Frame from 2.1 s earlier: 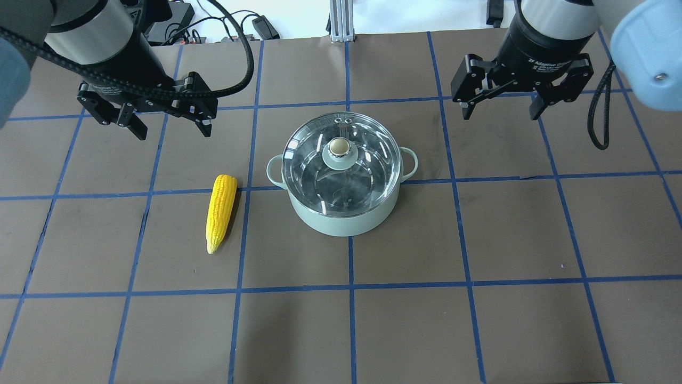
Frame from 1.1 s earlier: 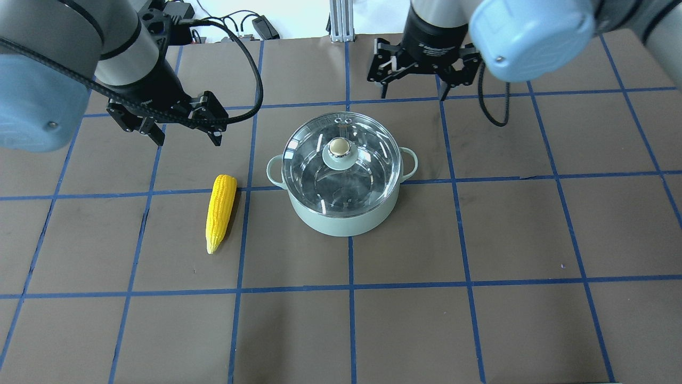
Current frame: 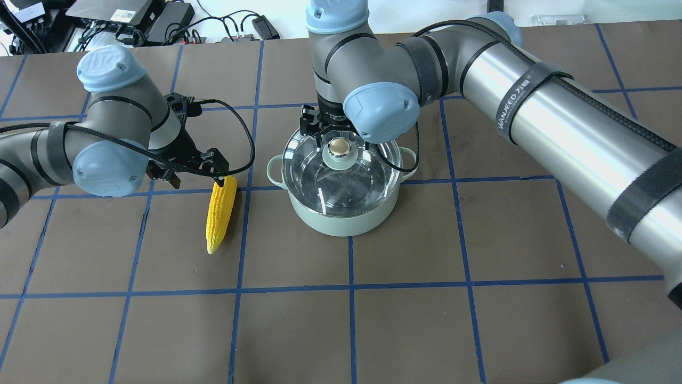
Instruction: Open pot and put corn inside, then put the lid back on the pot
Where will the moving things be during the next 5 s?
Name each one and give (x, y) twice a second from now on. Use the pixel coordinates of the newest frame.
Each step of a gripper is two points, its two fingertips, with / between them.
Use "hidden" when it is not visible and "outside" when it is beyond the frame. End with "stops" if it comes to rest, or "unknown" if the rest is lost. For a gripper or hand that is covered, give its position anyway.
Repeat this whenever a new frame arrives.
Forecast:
yellow corn cob: (221, 212) (221, 212) (221, 212) (221, 212) (217, 213) (202, 196) (220, 175) (257, 159) (295, 150) (331, 164) (345, 175)
glass pot lid with knob: (341, 164) (341, 164) (341, 164) (341, 161) (355, 157) (426, 134) (475, 134) (499, 150) (516, 160) (513, 152) (513, 150)
robot's left gripper: (180, 185)/(221, 183) (191, 198)/(229, 196) (198, 199)/(235, 198) (202, 202)/(236, 200) (213, 206)/(230, 206) (203, 193)/(217, 192) (188, 144)/(204, 142) (246, 130)/(264, 129) (290, 134)/(307, 132) (325, 150)/(342, 148) (338, 159)/(354, 157)
robot's right gripper: (324, 145)/(368, 147) (324, 145)/(366, 149) (327, 149)/(359, 152) (331, 149)/(355, 151) (339, 138)/(364, 141) (406, 112)/(436, 114) (487, 104)/(519, 102) (501, 133)/(535, 131) (504, 139)/(537, 136) (500, 129)/(534, 127) (501, 128)/(535, 126)

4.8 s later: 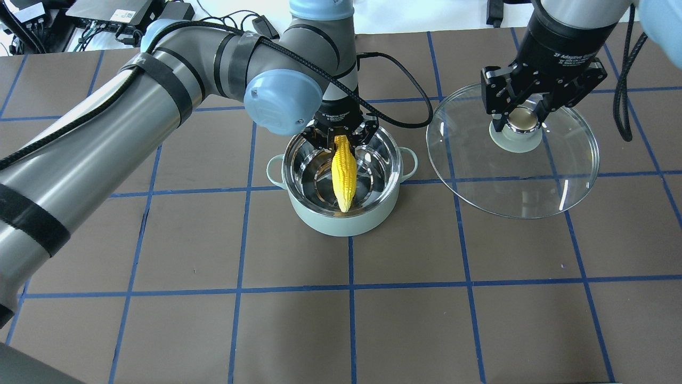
glass pot lid with knob: (513, 150) (514, 148) (510, 147) (510, 147) (510, 143) (481, 141) (375, 151) (341, 160) stops
robot's left gripper: (336, 157)/(352, 156) (338, 166)/(353, 165) (336, 171)/(357, 169) (328, 168)/(364, 165) (319, 155)/(361, 155) (254, 131)/(301, 131) (211, 105)/(265, 110) (206, 99)/(260, 105) (206, 101)/(260, 106) (181, 96)/(236, 97) (148, 94)/(203, 92)
robot's right gripper: (501, 129)/(534, 126) (501, 127)/(535, 124) (499, 126)/(532, 123) (499, 125)/(532, 123) (500, 123)/(534, 120) (477, 119)/(509, 117) (359, 134)/(386, 134) (329, 149)/(353, 150) (325, 151)/(349, 152) (330, 147)/(354, 148) (332, 148)/(355, 149)

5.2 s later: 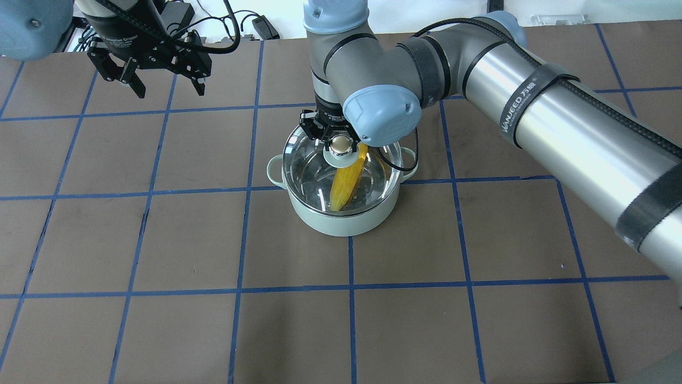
robot's right gripper: (332, 149)/(356, 149) (333, 150)/(356, 150) (333, 151)/(356, 152) (332, 153)/(356, 154) (333, 154)/(356, 155) (333, 155)/(356, 156) (333, 150)/(358, 151) (353, 112)/(401, 115) (453, 90)/(510, 92) (472, 86)/(532, 87) (472, 86)/(531, 86)

